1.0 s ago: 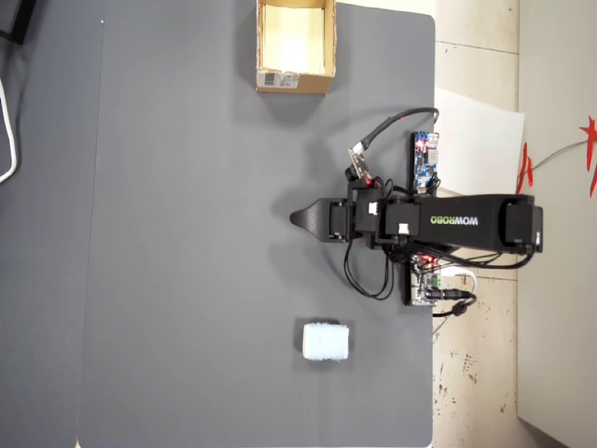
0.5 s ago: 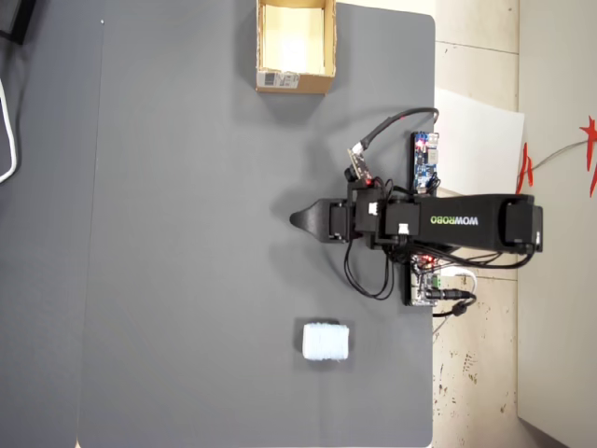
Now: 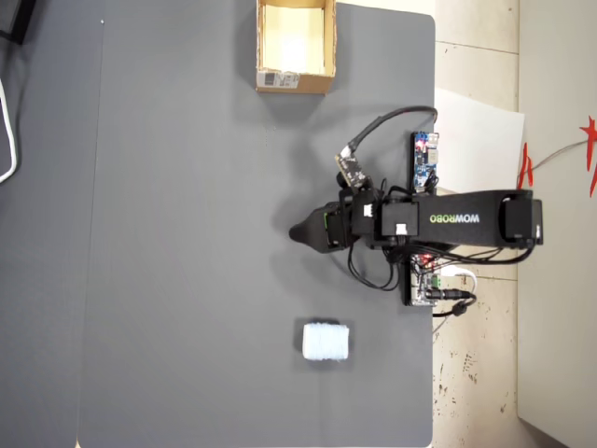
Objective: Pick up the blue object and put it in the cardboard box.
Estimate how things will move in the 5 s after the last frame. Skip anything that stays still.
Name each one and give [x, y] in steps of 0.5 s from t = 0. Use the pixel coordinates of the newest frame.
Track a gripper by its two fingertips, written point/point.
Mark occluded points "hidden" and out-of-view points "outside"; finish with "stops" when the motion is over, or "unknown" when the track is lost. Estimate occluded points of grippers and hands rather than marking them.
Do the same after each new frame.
light blue yarn spool: [326, 342] [326, 342] [326, 342] [326, 342] [326, 342] [326, 342] [323, 331] [318, 308] [310, 283] [291, 256] [282, 198]
black robot gripper: [289, 233]/[294, 233] [311, 277]/[313, 262] [333, 320]/[333, 290] [344, 354]/[343, 312] [337, 365]/[338, 319] [330, 361]/[331, 322] [325, 347]/[329, 314] [313, 327]/[323, 298] [299, 297]/[314, 278] [278, 260]/[292, 254] [269, 191]/[281, 197]

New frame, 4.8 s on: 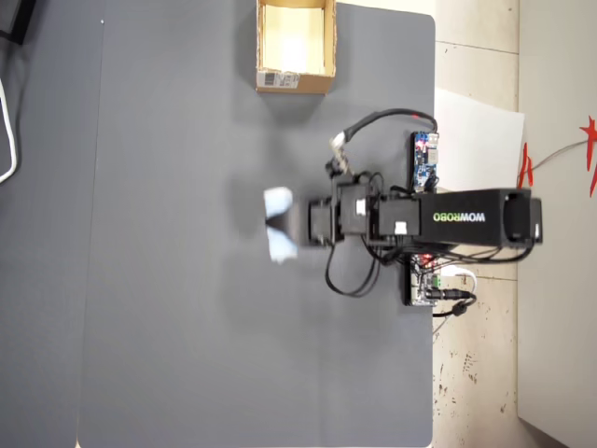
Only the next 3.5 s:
light blue yarn spool: [280, 225] [285, 158] [312, 93] [304, 35] [296, 25] [289, 17] stops
black robot gripper: [266, 222]/[279, 224] [273, 145]/[284, 157] [307, 67]/[309, 93] [303, 8]/[304, 39] [303, 4]/[304, 32] [294, 15]/[297, 43] [274, 125]/[280, 139] [283, 202]/[288, 204]

